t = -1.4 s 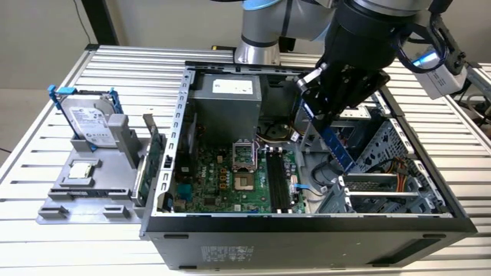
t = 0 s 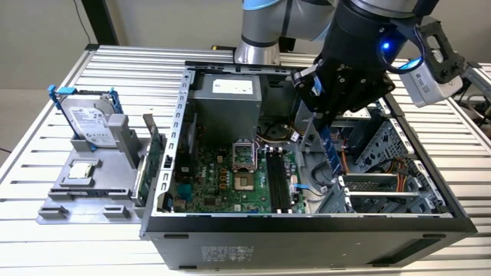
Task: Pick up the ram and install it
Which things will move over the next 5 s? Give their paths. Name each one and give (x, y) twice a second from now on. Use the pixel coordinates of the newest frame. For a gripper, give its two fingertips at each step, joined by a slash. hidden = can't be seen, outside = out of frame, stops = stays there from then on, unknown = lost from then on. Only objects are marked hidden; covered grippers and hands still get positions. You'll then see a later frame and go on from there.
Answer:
blue RAM stick: (326, 140) (323, 136) (321, 132) (318, 129) (316, 132) (315, 134) (314, 136) (312, 137) (312, 139) (311, 140) (310, 142)
gripper: (320, 127)/(320, 127) (319, 124)/(319, 124) (315, 117)/(315, 117) (313, 117)/(313, 117) (311, 120)/(311, 120) (311, 122)/(311, 122) (310, 124)/(310, 124) (309, 126)/(309, 126) (308, 128)/(308, 128) (307, 130)/(307, 130) (306, 132)/(306, 132)

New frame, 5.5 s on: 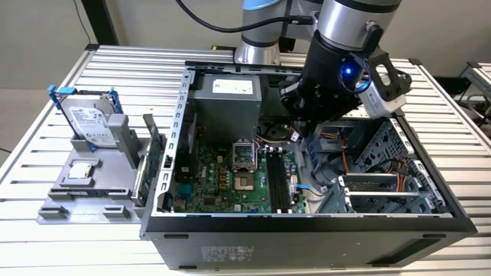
blue RAM stick: (309, 143) (308, 146) (307, 148) (305, 150) (301, 153) (296, 156) (291, 159) (291, 163) (290, 166) (289, 169) (288, 171)
gripper: (305, 133)/(305, 133) (304, 136)/(304, 136) (303, 139)/(303, 139) (302, 142)/(302, 142) (299, 145)/(299, 145) (292, 148)/(292, 148) (289, 152)/(289, 152) (289, 154)/(289, 154) (289, 158)/(289, 158) (288, 161)/(288, 161) (287, 163)/(287, 163)

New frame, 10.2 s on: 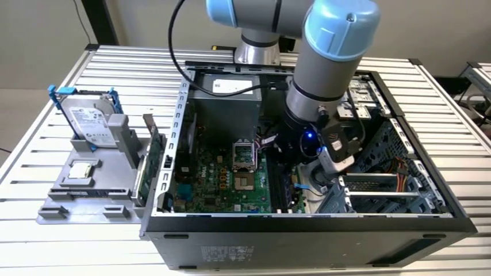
gripper: (285, 171)/(285, 171) (283, 172)/(283, 172) (282, 174)/(282, 174) (293, 172)/(272, 171) (305, 167)/(264, 166) (308, 160)/(266, 159) (310, 156)/(267, 155) (287, 159)/(287, 159) stops

